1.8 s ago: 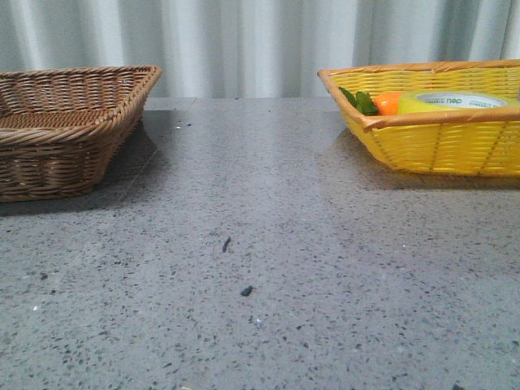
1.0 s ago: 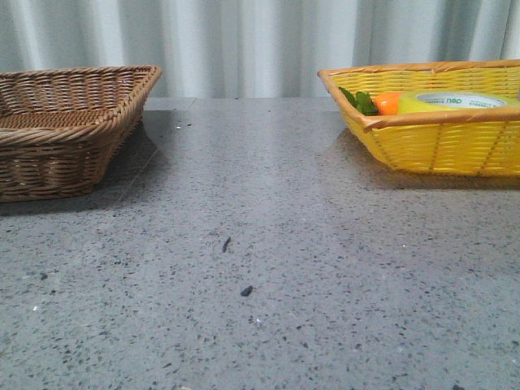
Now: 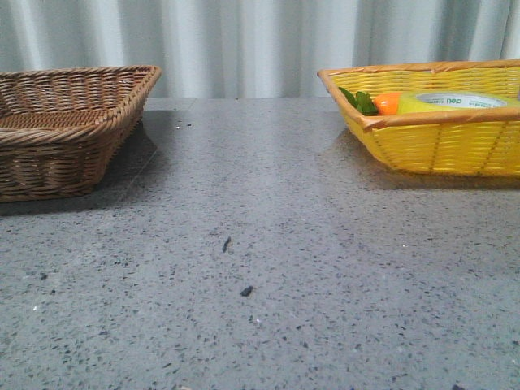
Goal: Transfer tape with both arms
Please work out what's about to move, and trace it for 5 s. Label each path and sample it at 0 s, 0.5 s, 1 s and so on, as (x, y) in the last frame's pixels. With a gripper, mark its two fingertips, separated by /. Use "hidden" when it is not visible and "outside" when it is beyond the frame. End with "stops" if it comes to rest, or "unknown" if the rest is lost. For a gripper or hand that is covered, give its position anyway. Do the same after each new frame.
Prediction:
yellow tape roll: (457, 121) (457, 121) (457, 121) (457, 121) (457, 121) (457, 121) (457, 121) hidden hidden (270, 132) (275, 133)
right gripper: outside outside outside outside outside outside (405, 108)/(428, 108) outside outside (184, 63)/(252, 74) outside

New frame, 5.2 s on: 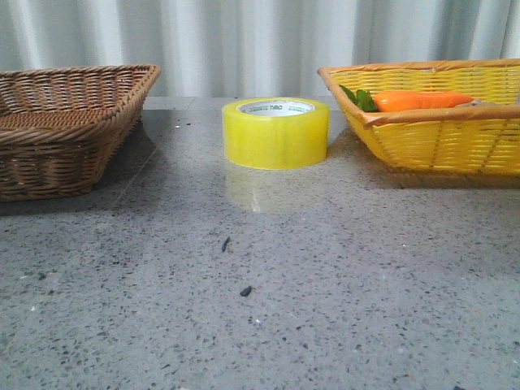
yellow tape roll: (275, 133) (275, 133) (276, 132) (277, 131) (277, 130) (167, 65) (57, 0) (44, 90) (45, 118) stops
left gripper: outside (180, 16)/(188, 7) (195, 51)/(209, 44) (210, 86)/(231, 80) (226, 120)/(253, 116) outside outside (0, 65)/(18, 54) outside outside outside

